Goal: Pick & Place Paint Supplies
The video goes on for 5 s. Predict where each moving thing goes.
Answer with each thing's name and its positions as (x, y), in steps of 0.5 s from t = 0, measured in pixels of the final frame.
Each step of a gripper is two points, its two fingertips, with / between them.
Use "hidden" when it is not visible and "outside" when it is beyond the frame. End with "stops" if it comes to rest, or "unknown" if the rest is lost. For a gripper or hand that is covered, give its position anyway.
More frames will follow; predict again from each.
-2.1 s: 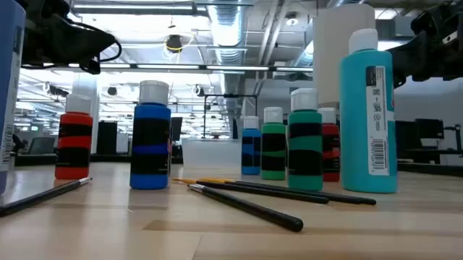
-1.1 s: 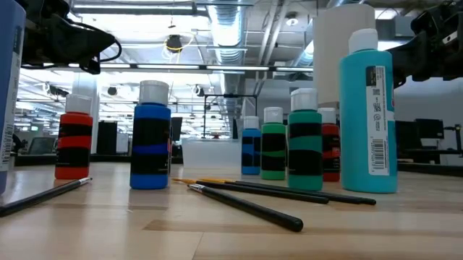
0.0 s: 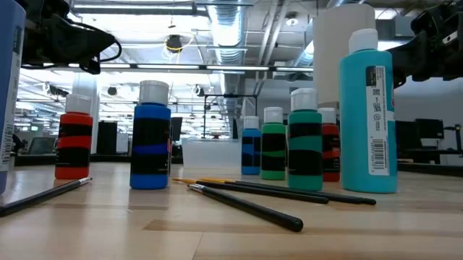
robot's left gripper: (113, 40)/(113, 40) (113, 40)/(113, 40) (113, 40)/(113, 40) (113, 37)/(113, 37) outside outside (179, 37)/(176, 32) (172, 79)/(171, 71) (173, 83)/(171, 75) (175, 100)/(171, 94) (166, 115)/(161, 111)

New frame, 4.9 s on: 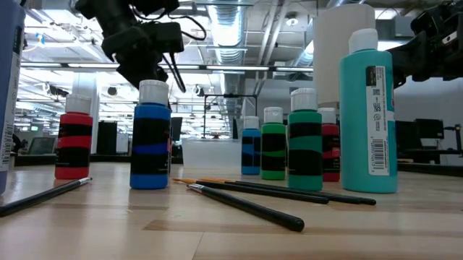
small black paint bottle: (162, 142) (161, 142) (161, 142) (166, 140) (197, 115) (214, 88) (201, 110) (199, 136) (196, 143) stops
robot's left gripper: (169, 111)/(164, 107) (166, 115)/(161, 111) (165, 113)/(162, 112) (168, 112)/(167, 111) (194, 87)/(193, 86) (207, 67)/(208, 66) (198, 95)/(200, 95) (197, 118)/(199, 119) (195, 127)/(197, 127) stops

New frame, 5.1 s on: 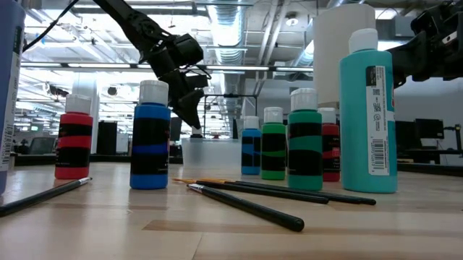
robot's left gripper: (195, 126)/(198, 126) (195, 125)/(198, 126) (195, 124)/(199, 126) (185, 62)/(189, 58) outside outside (62, 7)/outside outside outside (70, 10)/outside (68, 12)/outside

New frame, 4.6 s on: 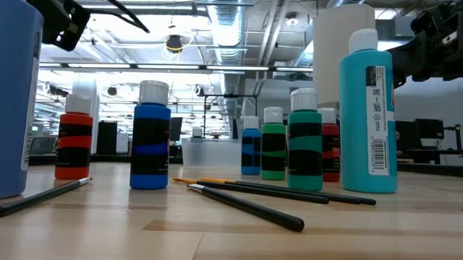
large lavender paint bottle: (0, 86) (1, 86) (8, 88) (22, 82) (71, 59) (144, 50) (189, 65) (198, 101) (199, 122) (200, 129) (200, 132)
robot's left gripper: (70, 22)/outside (63, 9)/outside (63, 23)/outside (53, 12)/outside outside (158, 6)/(159, 2) (185, 26)/(188, 24) (202, 84)/(205, 84) (202, 97)/(206, 96) (205, 106)/(208, 106) (204, 106)/(207, 106)

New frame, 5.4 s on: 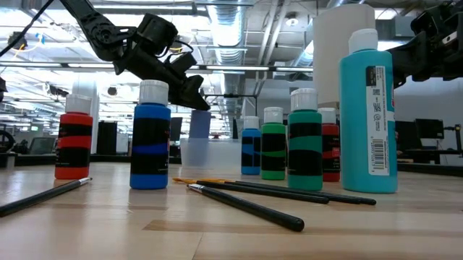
small red paint bottle: (74, 137) (74, 137) (74, 137) (74, 137) (74, 137) (74, 137) (74, 137) (74, 137) (109, 116) (143, 95) (168, 81)
robot's left gripper: (203, 106)/(207, 106) (200, 106)/(208, 107) (195, 102)/(205, 105) (178, 66)/(186, 65) (142, 14)/outside (110, 60)/(76, 43) (105, 95)/(74, 85) (100, 111)/(70, 102) (96, 109)/(86, 105) (135, 81)/(133, 78) (162, 62)/(165, 60)

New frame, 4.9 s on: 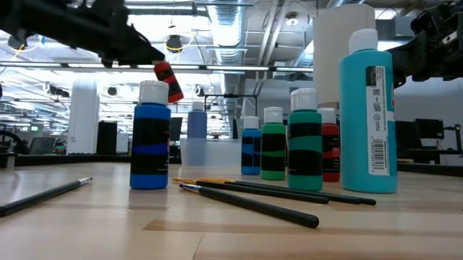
small red paint bottle: (166, 78) (176, 91) (181, 102) (184, 104) (187, 107) (188, 112) (189, 117) (193, 130) (193, 134) (193, 138) (192, 141)
robot's left gripper: (161, 58)/(164, 56) (171, 73)/(174, 72) (175, 84)/(180, 82) (179, 83)/(184, 82) (184, 86)/(189, 85) (177, 98)/(183, 96) (183, 93)/(189, 91) (192, 113)/(197, 112) (191, 115)/(197, 114) (191, 119)/(198, 119) (191, 122)/(198, 122)

